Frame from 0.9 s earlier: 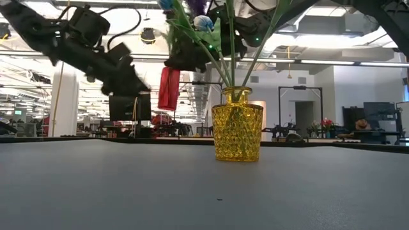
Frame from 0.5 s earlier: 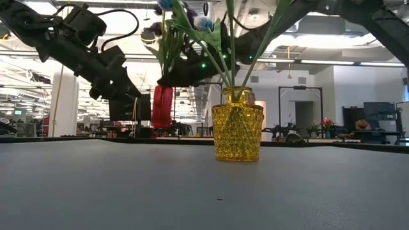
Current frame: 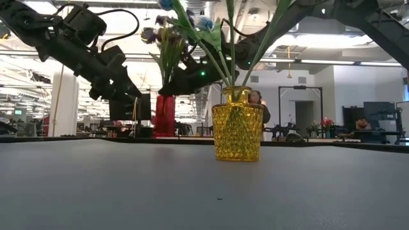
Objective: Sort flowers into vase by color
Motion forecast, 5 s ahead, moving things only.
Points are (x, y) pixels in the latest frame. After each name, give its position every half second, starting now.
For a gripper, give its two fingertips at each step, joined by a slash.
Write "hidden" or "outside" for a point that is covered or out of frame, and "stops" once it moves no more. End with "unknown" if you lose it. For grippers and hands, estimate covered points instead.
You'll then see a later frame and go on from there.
red glass vase: (165, 114) (170, 124) (169, 124) (172, 125) stops
bunch of purple flowers: (169, 51) (171, 58) (167, 56) (174, 55) stops
robot's left gripper: (133, 102)/(141, 96) (133, 102)/(141, 96) (133, 102)/(141, 96) (133, 102)/(140, 96) (133, 102)/(140, 96) (133, 102)/(140, 96) (135, 101)/(141, 94) (127, 83)/(128, 67) (128, 39)/(124, 20) (107, 39)/(107, 39) (107, 47)/(107, 47)
robot's right gripper: (160, 90)/(164, 91) (163, 101)/(168, 103) (160, 102)/(166, 104) (166, 103)/(173, 106) (166, 96)/(173, 101) (181, 94)/(188, 99) (218, 90)/(223, 98) (256, 71)/(257, 77) (284, 54)/(284, 55) (309, 59)/(309, 59) (305, 65)/(305, 65)

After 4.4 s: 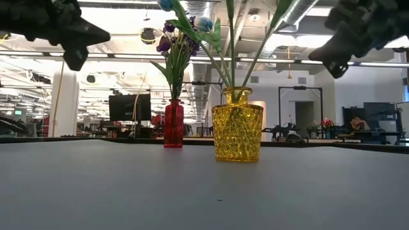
robot's left gripper: (110, 37)/(110, 36) (108, 43)/(108, 43) (108, 60)/(108, 60) stops
robot's right gripper: (310, 59)/(309, 59) (304, 60)/(304, 60) (309, 65)/(308, 66) (308, 72)/(307, 74) (311, 86)/(310, 88) (316, 99)/(315, 101) stops

